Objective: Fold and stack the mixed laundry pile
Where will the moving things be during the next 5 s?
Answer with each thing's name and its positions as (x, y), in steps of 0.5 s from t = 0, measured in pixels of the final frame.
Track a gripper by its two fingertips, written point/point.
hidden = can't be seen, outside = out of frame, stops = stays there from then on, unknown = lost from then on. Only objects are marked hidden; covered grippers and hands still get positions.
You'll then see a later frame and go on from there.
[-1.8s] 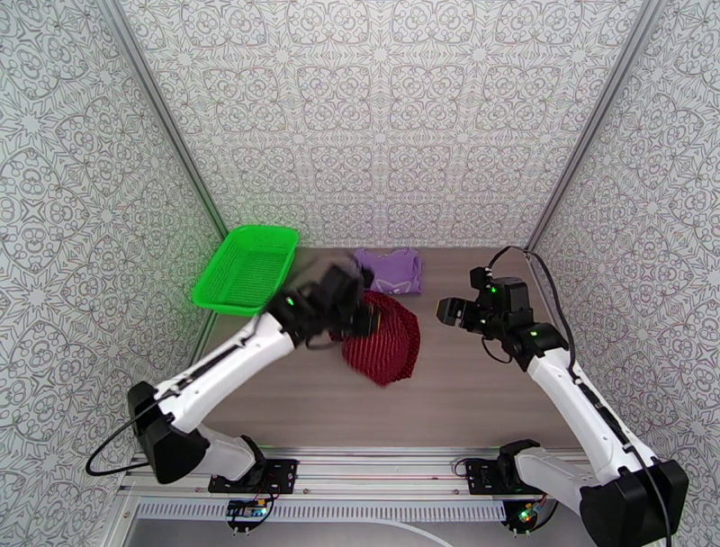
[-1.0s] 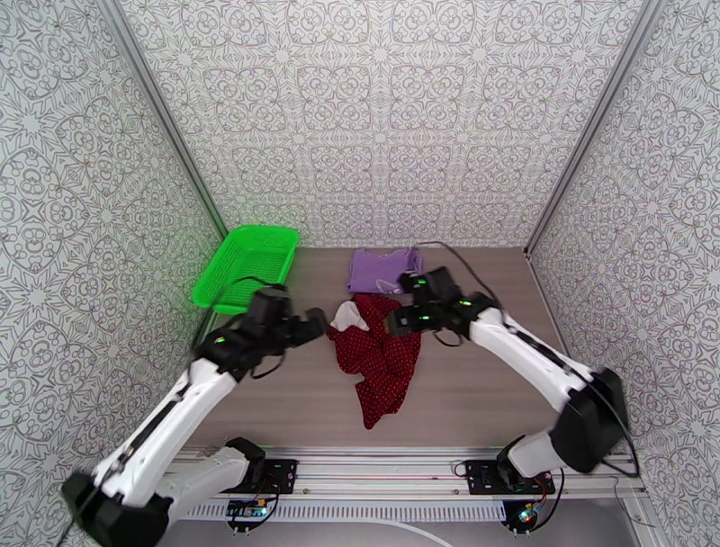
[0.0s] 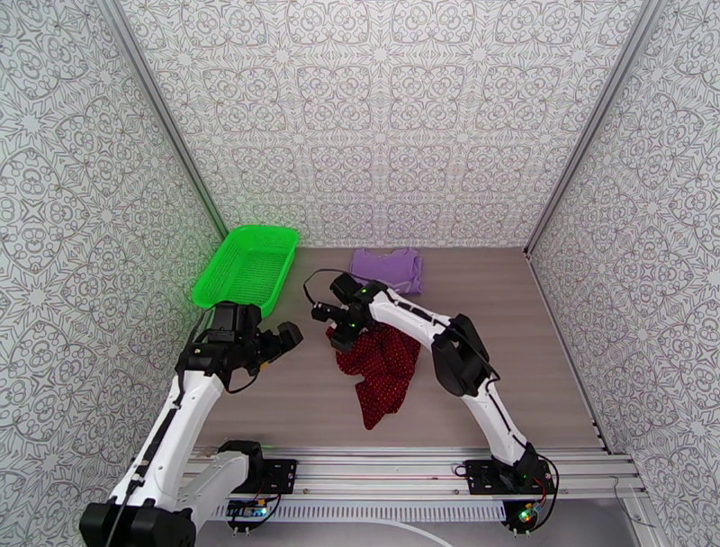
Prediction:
red polka-dot skirt: (380, 352) (388, 364) (395, 371) (397, 371) (398, 371) (399, 371) (389, 358) (376, 341) (364, 337) (354, 352) (346, 365)
left gripper: (300, 332)/(268, 366) (339, 326)/(324, 342) (369, 319)/(363, 329) (367, 310)/(362, 321) (372, 310)/(368, 322) (376, 303)/(374, 310) (357, 299)/(355, 306) (331, 296)/(330, 305) (314, 310)/(313, 319) (308, 349)/(306, 356) (304, 381)/(302, 387)
right gripper: (332, 340)/(343, 349) (367, 325)/(378, 335) (399, 321)/(410, 332) (412, 325)/(422, 338) (414, 326)/(424, 339) (416, 328)/(426, 341) (418, 330)/(427, 343) (420, 331)/(428, 344) (409, 342)/(416, 354) (380, 366)/(385, 377) (356, 388)/(360, 397)

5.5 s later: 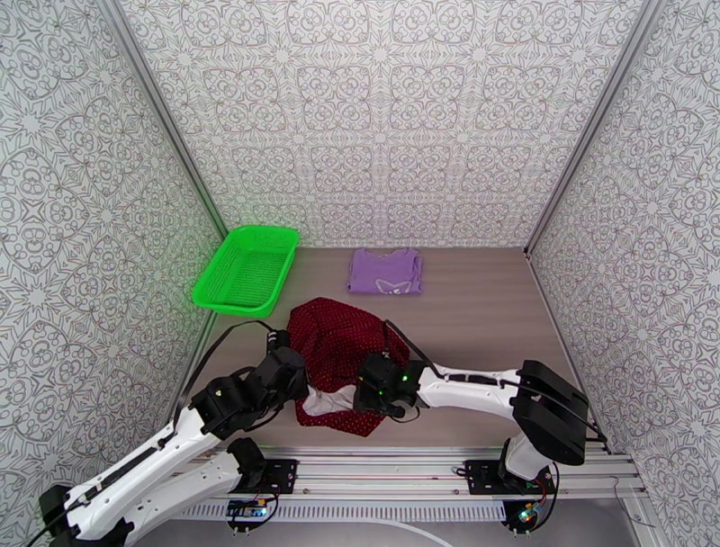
red polka-dot skirt: (347, 366) (343, 367) (341, 367) (346, 365) (353, 363) (356, 364) (356, 363) (356, 362) (358, 355) (347, 330) (295, 301)
left gripper: (307, 388)/(305, 394) (316, 401)/(312, 407) (317, 391)/(301, 418) (339, 398)/(325, 423) (367, 408)/(358, 428) (393, 419)/(383, 435) (393, 416)/(382, 431) (390, 408)/(383, 421) (352, 381)/(349, 389) (273, 320)/(272, 329) (206, 264)/(206, 273)
right gripper: (356, 396)/(358, 405) (353, 409)/(357, 418) (352, 401)/(357, 410) (367, 385)/(373, 394) (385, 366)/(393, 376) (393, 362)/(402, 373) (399, 364)/(408, 376) (403, 365)/(412, 379) (413, 353)/(419, 365) (422, 293)/(424, 303) (372, 233)/(376, 242)

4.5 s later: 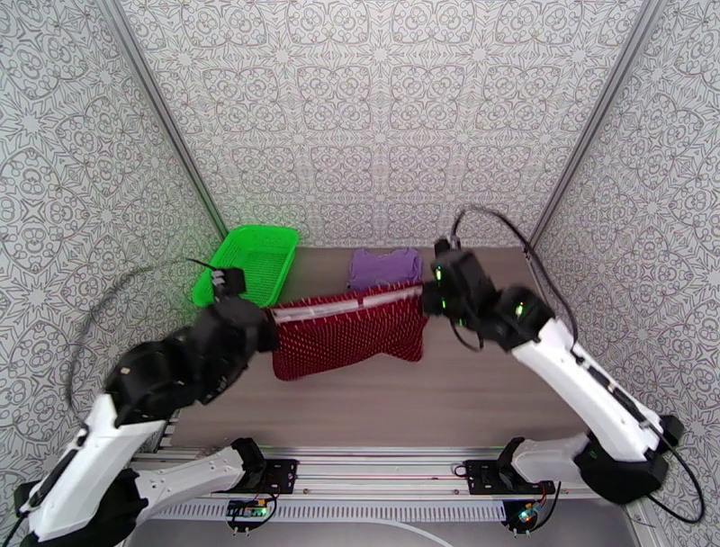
red polka-dot skirt: (347, 330) (295, 301) (262, 293) (285, 343) (321, 347) (359, 348) (370, 350) (382, 352) (391, 353) stops
left gripper: (273, 320)/(272, 329) (206, 264)/(206, 273) (191, 282)/(191, 291) (238, 360)/(240, 368) (303, 373)/(303, 379) (395, 361)/(393, 370) (383, 364)/(373, 377) (371, 366)/(353, 383) (356, 371)/(329, 393) (335, 382)/(298, 414) (341, 388)/(304, 420)
right gripper: (422, 293)/(424, 303) (372, 233)/(376, 242) (329, 220)/(330, 229) (330, 277)/(333, 285) (379, 283)/(382, 290) (416, 285)/(420, 293) (430, 308)/(434, 316) (443, 331)/(449, 340) (450, 354)/(459, 364) (438, 374)/(452, 387) (447, 386)/(459, 397)

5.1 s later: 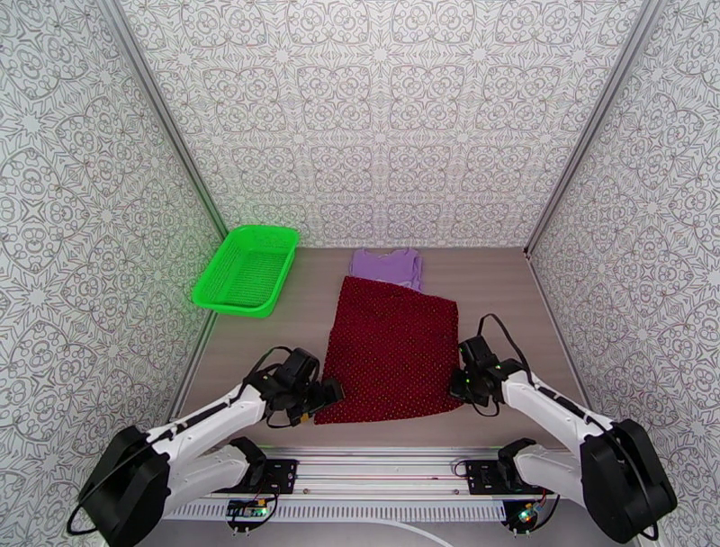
red polka-dot skirt: (391, 353) (391, 355) (391, 355) (391, 355) (391, 355) (391, 356) (391, 353) (381, 351) (368, 349) stops
left gripper: (342, 389)/(306, 421) (350, 405)/(315, 427) (350, 411)/(316, 438) (338, 407)/(313, 440) (342, 401)/(315, 436) (348, 390)/(320, 429) (336, 395)/(321, 415) (309, 389)/(303, 398) (289, 379)/(285, 387) (285, 376)/(280, 385) (283, 373)/(278, 384)
right gripper: (449, 388)/(461, 400) (450, 392)/(464, 402) (450, 391)/(464, 402) (447, 387)/(460, 401) (447, 387)/(460, 401) (447, 387)/(460, 401) (440, 388)/(450, 400) (412, 400)/(420, 410) (379, 411)/(387, 421) (371, 412)/(381, 421) (368, 411)/(379, 420)

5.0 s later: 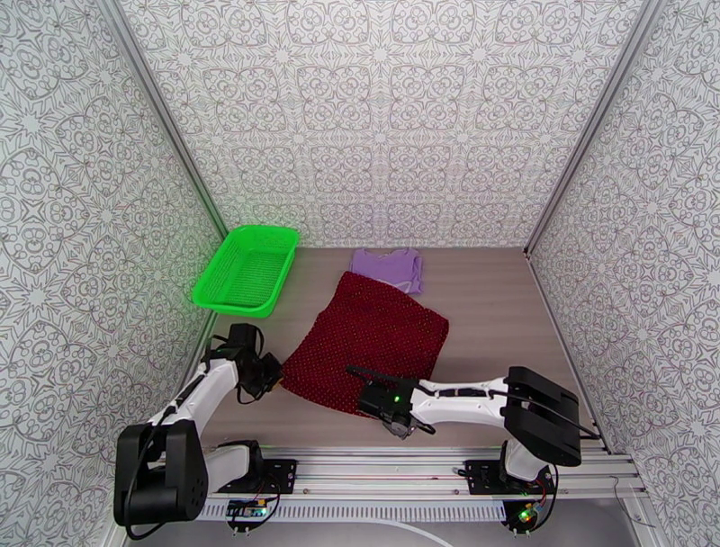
red polka-dot skirt: (364, 348) (363, 347) (362, 347) (360, 349) (364, 343) (378, 333) (381, 331) (380, 331) (380, 331) (378, 328) (386, 331)
left gripper: (283, 373)/(278, 384) (280, 366)/(276, 376) (280, 363)/(274, 372) (280, 355)/(276, 361) (288, 326)/(285, 332) (334, 282)/(330, 288) (349, 266)/(330, 285) (347, 271)/(315, 294) (350, 293)/(314, 312) (350, 292)/(312, 310) (364, 311)/(329, 326)
right gripper: (368, 411)/(379, 420) (366, 413)/(378, 422) (363, 413)/(374, 422) (371, 409)/(381, 419) (403, 387)/(412, 397) (427, 349)/(434, 360) (428, 337)/(440, 349) (423, 346)/(440, 358) (417, 353)/(443, 371) (413, 352)/(434, 366) (423, 349)/(441, 358)

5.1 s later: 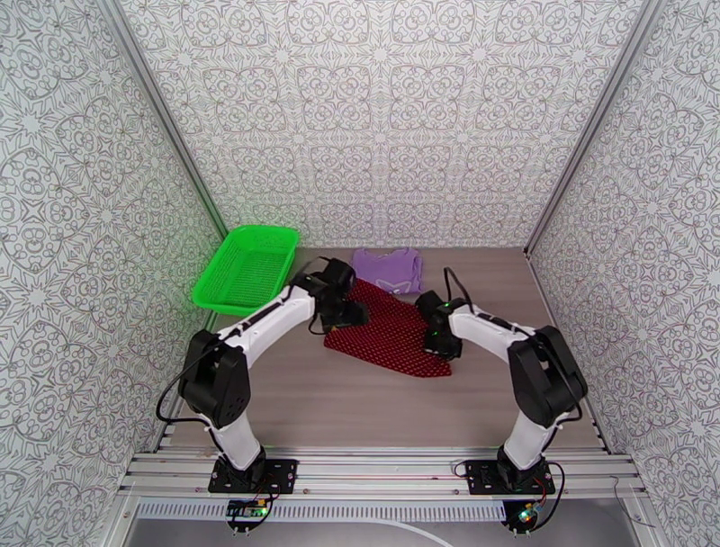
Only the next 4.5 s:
red polka-dot skirt: (388, 332) (413, 337) (416, 337) (412, 337) (399, 334) (395, 333) stops
left gripper: (368, 316)/(333, 330) (421, 330)/(403, 337) (422, 339)/(407, 346) (422, 339)/(407, 346) (408, 325)/(393, 332) (369, 330)/(358, 339) (361, 331)/(353, 340) (368, 338)/(358, 348) (376, 346)/(363, 357) (384, 355)/(369, 367)
right gripper: (425, 349)/(443, 357) (448, 341)/(465, 346) (452, 339)/(468, 343) (443, 332)/(456, 337) (422, 324)/(431, 331) (415, 321)/(424, 329) (398, 319)/(407, 326) (398, 315)/(409, 322) (403, 310)/(416, 317) (408, 305)/(423, 313)

